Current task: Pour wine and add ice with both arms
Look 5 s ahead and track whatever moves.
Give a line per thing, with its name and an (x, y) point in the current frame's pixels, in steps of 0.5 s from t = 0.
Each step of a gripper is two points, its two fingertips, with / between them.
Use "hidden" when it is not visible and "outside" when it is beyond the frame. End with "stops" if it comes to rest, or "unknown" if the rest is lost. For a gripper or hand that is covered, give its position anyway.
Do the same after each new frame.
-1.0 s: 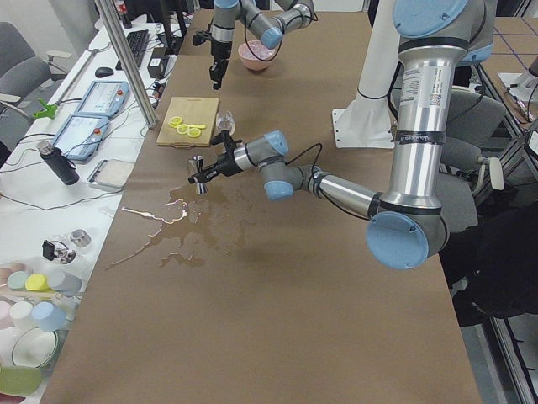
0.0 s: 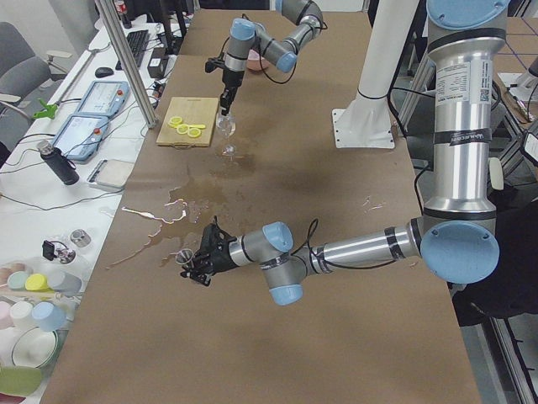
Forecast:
steel jigger: (187, 263) (189, 259) (191, 256) (194, 255) (197, 256) (198, 255) (198, 252) (197, 251) (195, 250) stops
robot's left gripper: (182, 274)/(183, 268) (191, 293)/(192, 287) (190, 270)/(192, 265) (193, 266)/(194, 260) (199, 268)/(201, 263) (200, 263)/(202, 258) (200, 261)/(202, 256) (201, 261)/(203, 256) (199, 259)/(201, 253) (196, 259)/(198, 254) (195, 261)/(196, 256)
robot's right gripper: (224, 117)/(225, 115) (223, 118)/(226, 114) (216, 111)/(223, 103) (204, 79)/(210, 74) (204, 49)/(207, 43) (211, 27)/(213, 20) (227, 14)/(227, 7) (238, 12)/(238, 6) (246, 15)/(247, 10) (254, 18)/(254, 11) (259, 23)/(260, 16)

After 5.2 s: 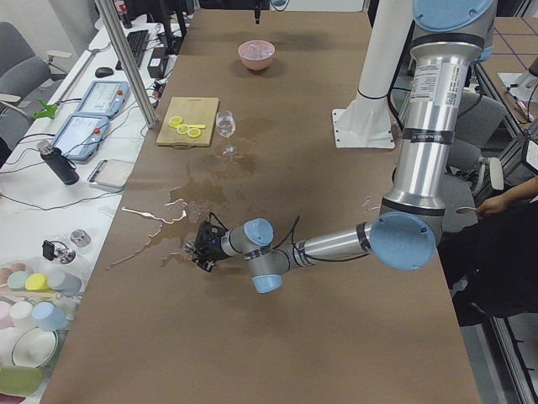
robot's left gripper: (194, 261)/(196, 255) (194, 263)/(197, 252) (195, 265)/(200, 249) (198, 265)/(205, 244) (199, 263)/(206, 242) (197, 265)/(204, 243) (191, 261)/(198, 238) (185, 262)/(192, 238) (182, 274)/(187, 245) (188, 295)/(190, 264) (218, 310)/(222, 279)
robot's right gripper: (259, 25)/(260, 18) (248, 18)/(250, 11) (245, 14)/(246, 8) (245, 13)/(246, 6) (245, 12)/(245, 5) (244, 12)/(245, 6) (244, 12)/(245, 6) stops

